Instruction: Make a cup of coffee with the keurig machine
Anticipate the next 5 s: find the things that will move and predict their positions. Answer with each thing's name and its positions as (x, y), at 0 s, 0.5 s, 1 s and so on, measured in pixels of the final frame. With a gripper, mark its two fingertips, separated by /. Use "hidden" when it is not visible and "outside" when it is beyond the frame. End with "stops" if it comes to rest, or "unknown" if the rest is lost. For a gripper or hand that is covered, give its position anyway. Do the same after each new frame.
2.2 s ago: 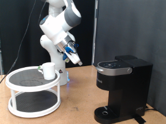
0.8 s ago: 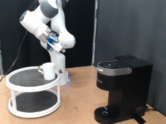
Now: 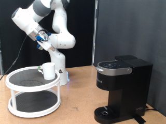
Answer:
white mug with green-taped handle: (48, 71) (48, 71) (48, 71) (48, 71) (48, 71) (48, 71) (48, 71) (48, 71) (48, 71) (48, 69) (49, 64)
gripper: (54, 50)/(54, 50) (45, 47)/(45, 47) (41, 45)/(41, 45) (41, 45)/(41, 45) (40, 53)/(40, 53) (40, 60)/(39, 61) (42, 64)/(38, 67) (43, 66)/(39, 70) (43, 67)/(40, 69) (42, 67)/(42, 67) (43, 61)/(43, 61)

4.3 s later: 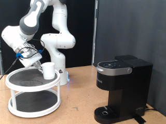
white mug with green-taped handle: (48, 71) (49, 66) (50, 61) (57, 62) (66, 66) (70, 70) (72, 72) (76, 77) (81, 85) (85, 91) (92, 94)
gripper: (42, 68)/(41, 69) (43, 64)/(43, 64) (43, 60)/(43, 60) (50, 61)/(50, 61) (58, 64)/(58, 64) (64, 68)/(64, 68) (65, 68)/(65, 68) (69, 72)/(69, 72) (74, 80)/(74, 80) (77, 87)/(77, 87) (84, 90)/(84, 90)

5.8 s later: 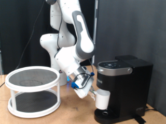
white mug with green-taped handle: (102, 99) (104, 102) (104, 106) stops
gripper: (94, 94)/(94, 94) (97, 98)/(97, 98) (97, 100)/(97, 100) (97, 98)/(96, 102) (91, 89)/(89, 97) (90, 84)/(89, 91) (92, 74)/(92, 80) (93, 65)/(93, 70) (93, 61)/(93, 64) (95, 47)/(95, 48) (95, 36)/(95, 36)

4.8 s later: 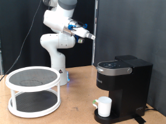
gripper: (96, 38)/(95, 38) (98, 34)/(97, 33) (101, 36)/(105, 34) (103, 36)/(108, 37) (102, 36)/(109, 34) (107, 36)/(115, 36) (107, 41)/(117, 43) (106, 49)/(115, 52) (108, 55)/(111, 57) (108, 61)/(108, 61) (109, 64)/(109, 64)

